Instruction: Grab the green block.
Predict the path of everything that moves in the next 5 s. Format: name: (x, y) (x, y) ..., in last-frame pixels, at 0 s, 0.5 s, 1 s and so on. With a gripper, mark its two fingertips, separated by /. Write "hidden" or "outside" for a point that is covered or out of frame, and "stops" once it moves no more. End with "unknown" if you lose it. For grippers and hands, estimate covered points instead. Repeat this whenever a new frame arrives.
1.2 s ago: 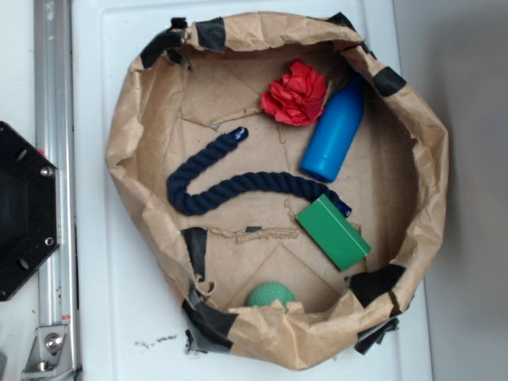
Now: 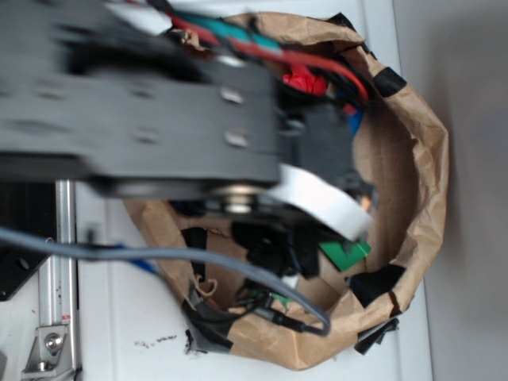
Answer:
green ball: (271, 304) (273, 304) (277, 301) (284, 297) (291, 292) (296, 292) (298, 293) (298, 292) (300, 293) (296, 279) (295, 258)
blue plastic bottle: (333, 130) (333, 130) (333, 130) (333, 130) (333, 130) (333, 130) (333, 130) (333, 130) (333, 129) (335, 128) (343, 126)
black robot gripper: (306, 155)/(278, 238) (329, 175)/(304, 243) (342, 185)/(319, 247) (338, 183)/(319, 248) (335, 180)/(319, 249) (327, 177)/(316, 248) (319, 175)/(312, 246) (316, 179)/(314, 248) (320, 185)/(320, 250) (333, 189)/(333, 250) (348, 190)/(348, 249)

